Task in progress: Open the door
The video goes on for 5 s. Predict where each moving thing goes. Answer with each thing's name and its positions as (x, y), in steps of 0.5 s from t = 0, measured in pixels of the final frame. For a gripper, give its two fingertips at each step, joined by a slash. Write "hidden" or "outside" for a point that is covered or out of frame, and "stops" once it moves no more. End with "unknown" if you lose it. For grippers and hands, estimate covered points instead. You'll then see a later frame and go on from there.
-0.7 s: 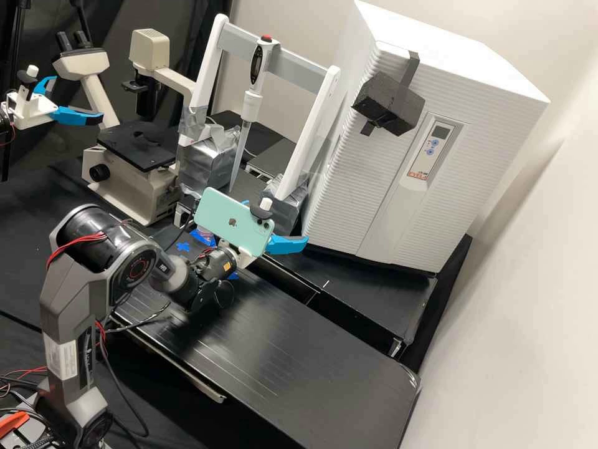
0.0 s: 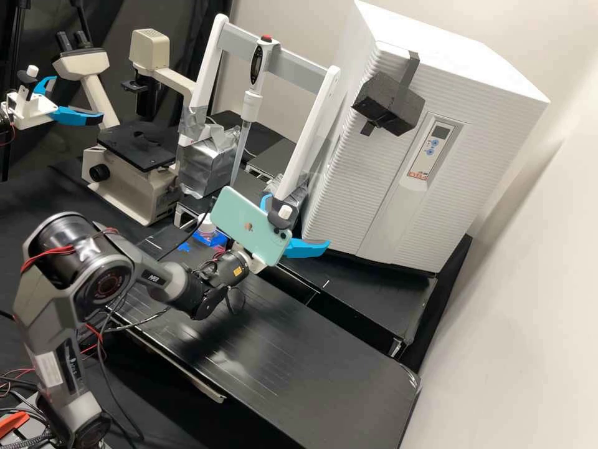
white incubator door: (415, 166) (415, 166) (415, 166) (415, 166) (415, 166) (415, 166) (415, 166) (417, 167) (418, 169) (423, 174) (435, 187)
right gripper: (272, 195)/(330, 241) (297, 171)/(356, 220) (323, 147)/(382, 198) (332, 145)/(384, 189) (336, 146)/(380, 181) (338, 146)/(372, 172) (338, 148)/(366, 168) (339, 153)/(365, 170) (339, 157)/(363, 172) (343, 178)/(362, 192) (352, 227)/(363, 238)

